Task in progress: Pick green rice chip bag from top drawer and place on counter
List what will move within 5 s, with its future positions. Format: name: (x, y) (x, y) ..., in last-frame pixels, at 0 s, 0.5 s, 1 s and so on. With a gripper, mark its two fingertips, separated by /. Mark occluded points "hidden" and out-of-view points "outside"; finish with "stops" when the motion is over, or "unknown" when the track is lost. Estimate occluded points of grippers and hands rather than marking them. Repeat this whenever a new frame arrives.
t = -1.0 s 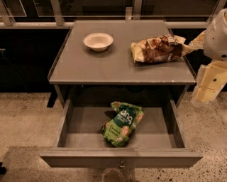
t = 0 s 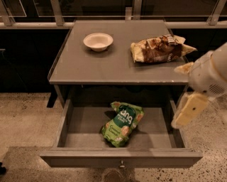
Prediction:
green rice chip bag: (122, 123) (122, 123) (122, 123) (122, 123) (122, 123) (122, 124) (120, 124) (119, 125) (119, 125) (121, 125) (120, 118)
robot gripper with yellow fingers: (175, 127)/(175, 70) (153, 136)/(157, 85) (136, 132)/(144, 88) (127, 132)/(136, 92) (119, 131)/(128, 96) (116, 133)/(125, 100) (116, 130)/(122, 105) (115, 128)/(119, 109) (115, 128)/(119, 110) (119, 124)/(123, 109) (120, 113)/(123, 98)

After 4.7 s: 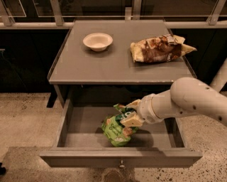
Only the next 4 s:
green rice chip bag: (121, 125) (119, 115) (112, 99) (105, 80) (100, 68) (97, 59) (94, 51) (96, 51) (100, 57)
robot gripper with yellow fingers: (121, 122)/(124, 108) (119, 108)/(122, 93) (111, 88)/(113, 75) (101, 68)/(102, 57) (95, 57)/(96, 46) (91, 49)/(92, 40) (87, 42)/(89, 33) (88, 42)/(90, 28) (88, 49)/(93, 17)

